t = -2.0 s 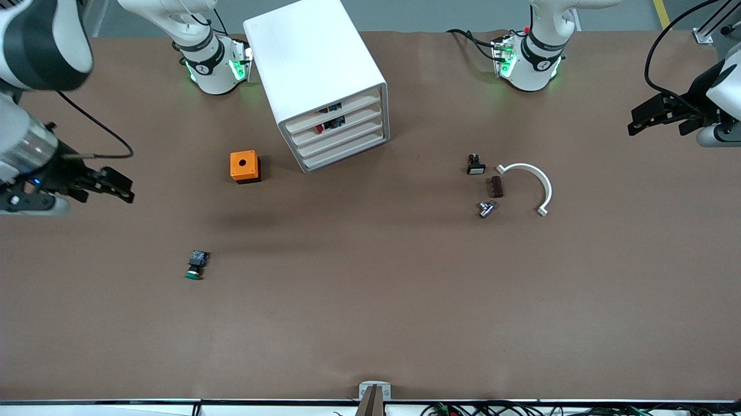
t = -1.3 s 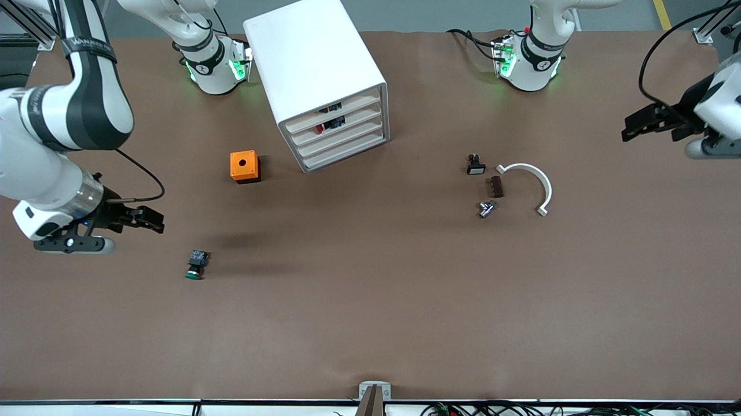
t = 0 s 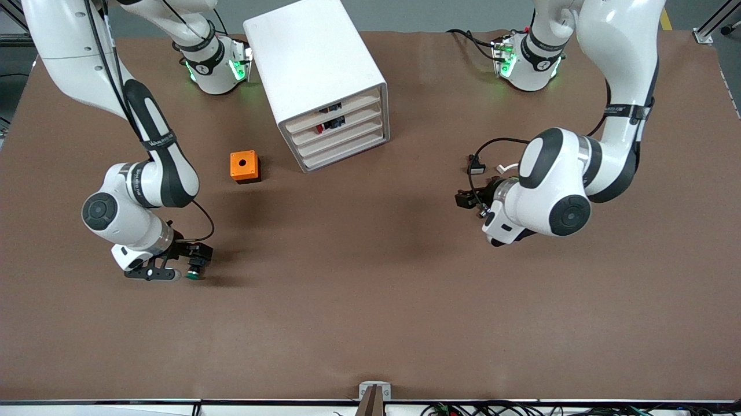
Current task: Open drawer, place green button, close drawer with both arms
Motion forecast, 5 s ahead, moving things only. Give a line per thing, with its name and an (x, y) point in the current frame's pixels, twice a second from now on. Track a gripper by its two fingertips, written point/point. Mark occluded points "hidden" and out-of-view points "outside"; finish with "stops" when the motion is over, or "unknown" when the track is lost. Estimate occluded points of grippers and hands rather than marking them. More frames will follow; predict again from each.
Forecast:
green push button: (197, 265) (197, 265) (196, 266) (194, 264) (186, 254) (178, 244) (180, 228) (189, 208) (205, 189) (237, 174) (276, 167)
white drawer: (328, 112) (328, 112) (328, 112) (328, 112) (328, 112) (328, 112) (328, 112) (328, 112) (330, 118) (340, 140) (350, 163)
robot's left gripper: (461, 194)/(492, 183) (432, 197)/(456, 175) (411, 203)/(421, 172) (386, 191)/(387, 164) (373, 173)/(372, 153) (362, 149)/(362, 133) (359, 131)/(359, 119) (359, 127)/(359, 122) (361, 131)/(361, 129) (371, 161)/(370, 158) (378, 181)/(378, 176)
robot's right gripper: (177, 257)/(207, 258) (179, 261)/(208, 263) (185, 262)/(202, 265) (189, 262)/(200, 265) (181, 258)/(193, 260) (170, 241)/(183, 245) (173, 223)/(186, 229) (191, 197)/(204, 206) (200, 175)/(212, 186) (235, 160)/(246, 172) (277, 153)/(286, 166)

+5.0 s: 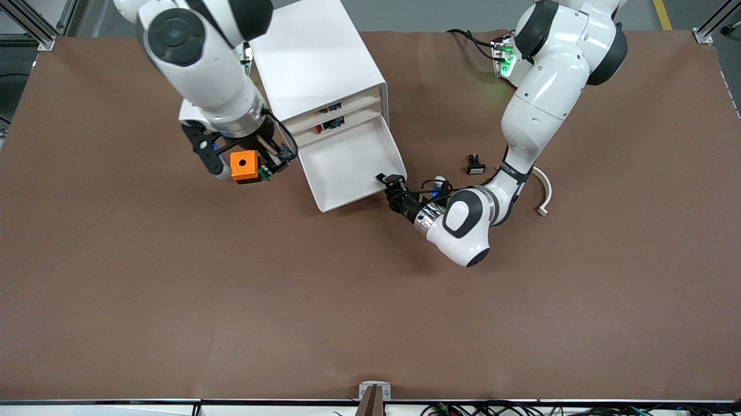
green push button: (273, 166) (313, 173) (335, 192) (343, 196) (352, 190) (355, 187) (354, 187) (355, 185) (354, 185) hidden hidden
white drawer: (350, 163) (350, 163) (350, 163) (350, 163) (350, 163) (350, 163) (350, 163) (350, 163) (349, 162) (336, 132) (330, 117)
robot's left gripper: (379, 181)/(378, 176) (381, 193)/(380, 175) (391, 211)/(401, 182) (401, 222)/(422, 198) (393, 234)/(418, 214) (386, 239)/(413, 223) (382, 238)/(410, 222) (372, 230)/(400, 216) (354, 204)/(382, 192) (334, 176)/(361, 165) (326, 162)/(352, 150)
robot's right gripper: (273, 154)/(283, 166) (315, 163)/(323, 175) (336, 182)/(343, 194) (344, 187)/(350, 198) (356, 180)/(361, 191) (354, 177)/(361, 192) (345, 172)/(357, 199) (292, 187)/(310, 213) (219, 194)/(246, 216) (155, 192)/(190, 203) (115, 171)/(155, 176)

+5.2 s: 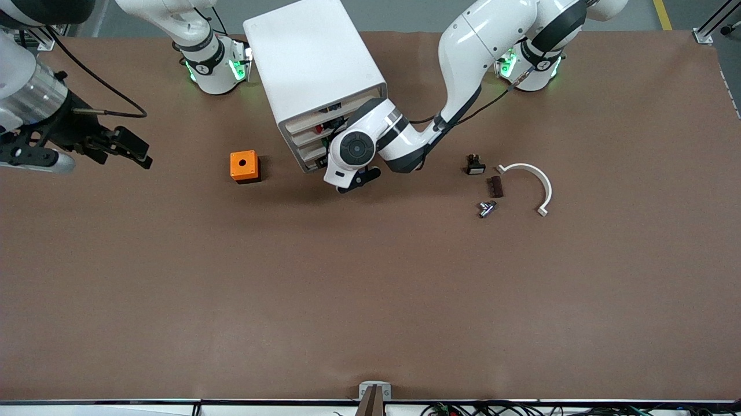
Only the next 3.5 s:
robot's left gripper: (325, 160)/(351, 147) (324, 158)/(350, 146) (328, 175)/(355, 161) (398, 207)/(430, 190) (506, 192)/(545, 180) (599, 160)/(643, 157) (621, 146)/(664, 145) (637, 144)/(684, 143)
robot's right gripper: (108, 161)/(149, 165) (97, 164)/(139, 168) (91, 163)/(134, 167) (69, 164)/(113, 166) (53, 152)/(99, 152) (49, 143)/(95, 145) stops

